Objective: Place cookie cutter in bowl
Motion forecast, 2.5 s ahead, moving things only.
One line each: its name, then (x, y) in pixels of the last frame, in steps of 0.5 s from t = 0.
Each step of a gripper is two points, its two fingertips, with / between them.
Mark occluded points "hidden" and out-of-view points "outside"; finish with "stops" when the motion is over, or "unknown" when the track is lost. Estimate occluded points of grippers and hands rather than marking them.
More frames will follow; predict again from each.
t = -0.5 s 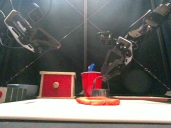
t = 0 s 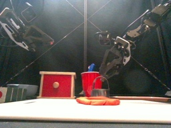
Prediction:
metal cookie cutter with handle: (100, 90) (100, 89) (84, 78) (53, 62) (32, 63) (29, 69)
left gripper: (52, 43)/(35, 51) (45, 34)/(29, 47) (37, 28)/(24, 43) (30, 26)/(21, 41) (26, 24)/(20, 39) (25, 23)/(20, 39)
right gripper: (100, 75)/(103, 80) (98, 79)/(100, 81) (81, 70)/(83, 71) (50, 55)/(52, 55) (29, 56)/(30, 57) (25, 65)/(27, 65)

